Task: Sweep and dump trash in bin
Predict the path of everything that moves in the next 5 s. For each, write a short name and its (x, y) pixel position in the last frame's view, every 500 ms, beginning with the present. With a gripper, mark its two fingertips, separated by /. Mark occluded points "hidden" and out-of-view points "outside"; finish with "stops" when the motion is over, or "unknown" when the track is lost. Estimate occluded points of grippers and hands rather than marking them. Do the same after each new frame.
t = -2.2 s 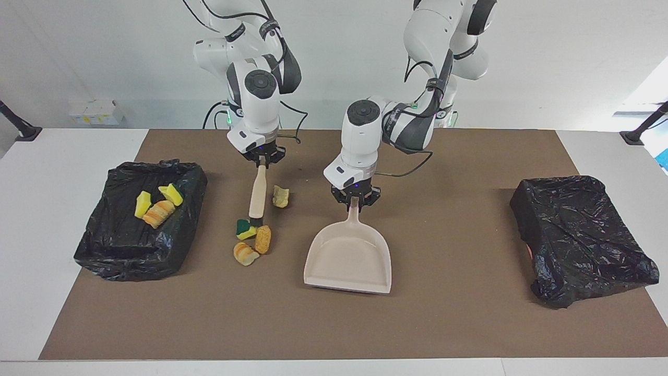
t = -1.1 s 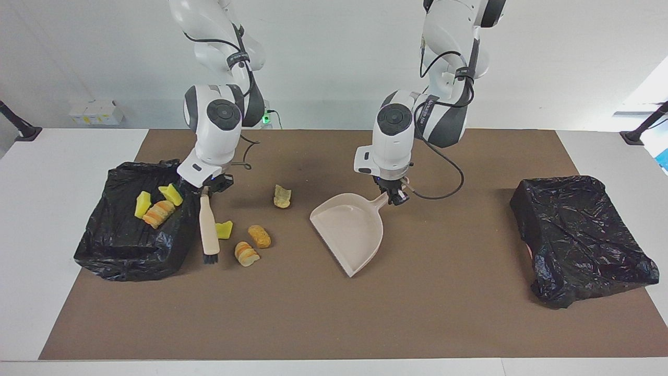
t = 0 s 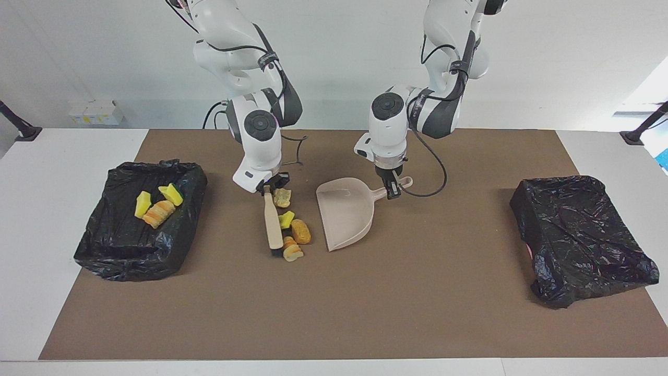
beige hand brush: (272, 221) (258, 224) (263, 230) (309, 221) (322, 204) (289, 197) (267, 189) (270, 180) (312, 187) (338, 187) (320, 181)
yellow-green sponge piece: (285, 219) (288, 225) (290, 223) (322, 203) (336, 194) (337, 195) (338, 193) (339, 189) (341, 188) (355, 188) (354, 187)
brown bread roll: (301, 231) (322, 227) (324, 225) (332, 216) (345, 211) (346, 211) (347, 209) (346, 206) (349, 204) (369, 205) (369, 205)
croissant piece: (292, 249) (299, 249) (300, 248) (323, 238) (338, 232) (340, 230) (340, 228) (338, 224) (339, 222) (349, 222) (349, 221)
ridged pastry piece: (282, 196) (282, 196) (282, 196) (282, 196) (282, 196) (282, 196) (282, 196) (286, 197) (324, 202) (352, 203) (351, 203)
robot's right gripper: (263, 194)/(270, 193) (251, 194)/(259, 193) (256, 203)/(264, 202) (299, 194)/(306, 192) (318, 177)/(326, 175) (283, 169)/(291, 169) (262, 157)/(270, 158) (275, 154)/(282, 155) (315, 160)/(322, 161) (338, 162)/(345, 162) (313, 152)/(320, 152)

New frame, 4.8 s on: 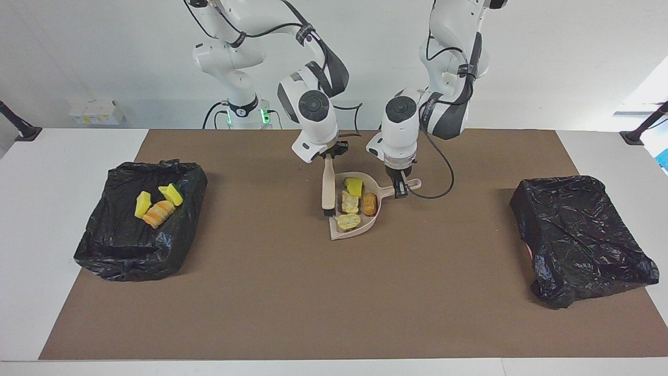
beige hand brush: (329, 185) (307, 174) (309, 173) (318, 170) (340, 166) (354, 164) stops
beige dustpan: (357, 203) (357, 203) (359, 204) (376, 215) (424, 224) (505, 222) (578, 220) (610, 221) (626, 214) (638, 206) (644, 201)
yellow-green sponge piece: (354, 187) (354, 187) (356, 188) (372, 197) (416, 205) (493, 202) (564, 199) (588, 200) (592, 198) (597, 198) (598, 204)
brown bread roll: (369, 205) (370, 205) (372, 205) (391, 214) (440, 222) (522, 221) (597, 217) (615, 220) (596, 223) (582, 225) (582, 225)
croissant piece: (349, 221) (349, 221) (350, 222) (370, 235) (420, 244) (503, 243) (578, 241) (601, 244) (596, 254) (594, 265) (598, 266)
ridged pastry piece: (351, 203) (351, 203) (352, 203) (370, 214) (417, 223) (497, 221) (569, 218) (588, 222) (573, 228) (559, 234) (559, 234)
robot's left gripper: (396, 190)/(398, 197) (396, 190)/(398, 198) (397, 192)/(399, 199) (412, 197)/(414, 205) (463, 207)/(468, 214) (554, 203)/(561, 211) (635, 193)/(645, 201) outside outside outside outside
robot's right gripper: (325, 157)/(332, 157) (302, 146)/(310, 146) (302, 145)/(310, 145) (305, 143)/(312, 143) (336, 140)/(343, 140) (347, 142)/(354, 142) (335, 136)/(361, 136) (311, 132)/(341, 131) (261, 142)/(295, 137) (193, 148)/(232, 143) (153, 148)/(193, 148)

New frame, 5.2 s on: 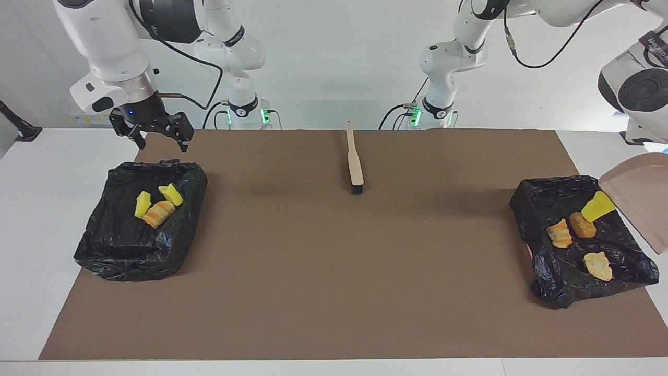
beige dustpan: (646, 197) (603, 189) (518, 207) (457, 238) (417, 258) (392, 254) (371, 256) (364, 259) stops
robot's left gripper: outside (658, 147)/(667, 156) (561, 169)/(570, 176) (475, 199)/(484, 204) (415, 212)/(425, 213) (381, 209)/(391, 210) (360, 213)/(369, 213) (351, 218)/(367, 217) (382, 210)/(412, 209) (457, 166)/(492, 171) (509, 139)/(547, 144)
robot's right gripper: (145, 147)/(184, 149) (133, 141)/(171, 145) (136, 137)/(171, 140) (139, 138)/(174, 141) (144, 138)/(180, 141) stops

